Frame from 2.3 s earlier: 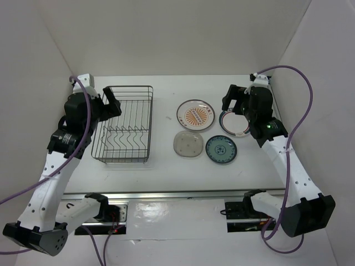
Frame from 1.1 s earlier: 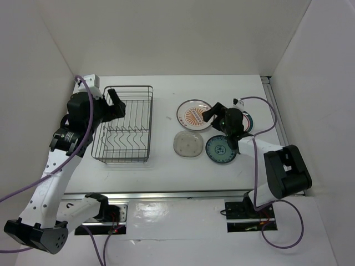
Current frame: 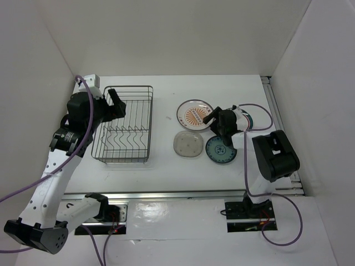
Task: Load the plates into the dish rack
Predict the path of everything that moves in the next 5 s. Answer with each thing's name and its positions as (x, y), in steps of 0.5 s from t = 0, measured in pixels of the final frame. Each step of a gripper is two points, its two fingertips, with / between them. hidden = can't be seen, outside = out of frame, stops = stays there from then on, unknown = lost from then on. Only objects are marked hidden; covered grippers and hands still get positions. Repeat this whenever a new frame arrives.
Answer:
white plate with orange sunburst: (196, 115) (192, 112) (188, 110) (181, 111) (169, 114) (158, 117) hidden hidden hidden hidden hidden
robot's left gripper: (104, 107)/(124, 104) (104, 107)/(125, 104) (106, 108)/(126, 104) (118, 109)/(137, 108) (133, 111)/(149, 112) (146, 114)/(146, 114) (88, 100)/(88, 100) (84, 114)/(85, 114) (90, 119)/(90, 119) (95, 122)/(95, 122) (86, 119)/(107, 117)
robot's right gripper: (204, 118)/(215, 128) (201, 114)/(210, 122) (202, 116)/(203, 116) (203, 108)/(203, 108) (186, 111)/(186, 111) (180, 114)/(187, 110) (181, 116)/(191, 110) (185, 121)/(195, 115) (187, 121)/(196, 114) (188, 120)/(197, 114) (218, 110)/(232, 114)

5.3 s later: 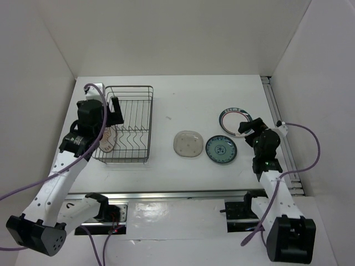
white plate with green and red rim: (236, 122) (236, 122) (235, 121) (229, 117) (198, 112) (169, 126) (157, 124) (141, 116) hidden hidden hidden
robot's left gripper: (98, 112)/(119, 110) (118, 114)/(137, 115) (121, 114)/(139, 116) (125, 116)/(142, 117) (140, 118)/(154, 120) (142, 118)/(156, 120) (149, 121)/(149, 121) (125, 112)/(125, 112) (93, 117)/(93, 117) (95, 118)/(95, 118) (100, 121)/(100, 121)
robot's right gripper: (242, 123)/(253, 135) (240, 130)/(247, 143) (243, 128)/(245, 133) (242, 130)/(242, 130) (213, 116)/(213, 116) (186, 126)/(186, 126) (181, 127)/(181, 127) (179, 123)/(183, 124) (186, 119)/(192, 113) (193, 119)/(199, 114) (197, 118)/(202, 114)

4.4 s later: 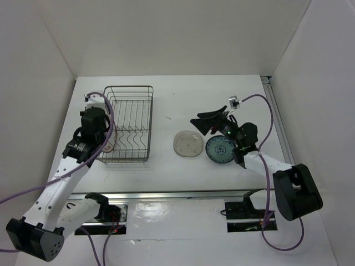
blue patterned plate: (221, 149) (221, 149) (221, 149) (221, 149) (221, 149) (221, 149) (222, 149) (223, 146) (207, 135) (176, 127) (165, 125)
robot's left gripper: (93, 118)/(93, 118) (98, 120)/(98, 120) (103, 124)/(109, 124) (101, 117)/(123, 117) (120, 115)/(139, 118) (122, 116)/(141, 119) (124, 116)/(142, 120) (126, 117)/(144, 121) (148, 120)/(160, 124) (150, 118)/(162, 122) (156, 122)/(156, 123)
robot's right gripper: (191, 119)/(198, 114) (197, 118)/(202, 114) (198, 118)/(204, 113) (204, 128)/(218, 132) (227, 155)/(237, 168) (229, 159)/(234, 167) (230, 159)/(233, 163) (234, 160)/(234, 160) (230, 138)/(230, 139) (192, 128)/(192, 128) (176, 127)/(184, 125)

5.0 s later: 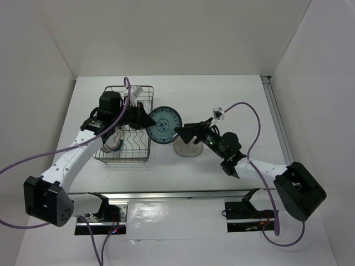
blue patterned plate: (164, 125) (124, 112) (121, 124) (123, 129) (124, 132) (126, 134) stops
smoky glass squarish plate: (188, 144) (188, 144) (188, 144) (188, 144) (188, 144) (188, 144) (188, 144) (186, 133) (178, 128) (163, 132) (138, 119)
robot's left gripper: (155, 122)/(155, 122) (114, 112)/(115, 112) (111, 122)/(112, 122) (115, 127)/(116, 127) (114, 129)/(121, 129) (111, 121)/(131, 120) (121, 118)/(140, 119) (133, 119)/(149, 122) (145, 120)/(158, 123) (152, 123)/(152, 123) (125, 113)/(125, 113)
robot's right gripper: (175, 128)/(184, 124) (177, 128)/(188, 124) (188, 123)/(200, 119) (191, 125)/(202, 122) (194, 127)/(207, 129) (199, 140)/(212, 144) (198, 143)/(206, 145) (201, 139)/(201, 139) (187, 126)/(187, 126) (176, 127)/(177, 127) (171, 129)/(183, 126)

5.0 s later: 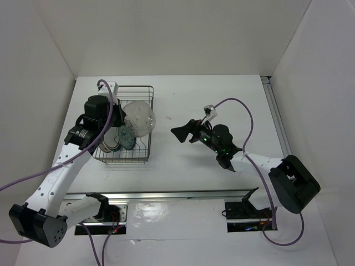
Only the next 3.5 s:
smoky glass squarish plate: (138, 119) (127, 122) (127, 125) (130, 125) (132, 128) (139, 133) stops
robot's left gripper: (125, 113)/(125, 113) (112, 116)/(112, 116) (113, 119)/(113, 119) (116, 119)/(116, 119) (116, 119)/(120, 119) (113, 117)/(129, 117) (93, 112)/(113, 108) (86, 128)/(107, 123)
robot's right gripper: (171, 129)/(183, 126) (180, 129)/(193, 125) (189, 127)/(202, 123) (193, 128)/(205, 125) (194, 129)/(206, 126) (194, 129)/(206, 126) (198, 114)/(214, 113) (220, 111)/(242, 111)

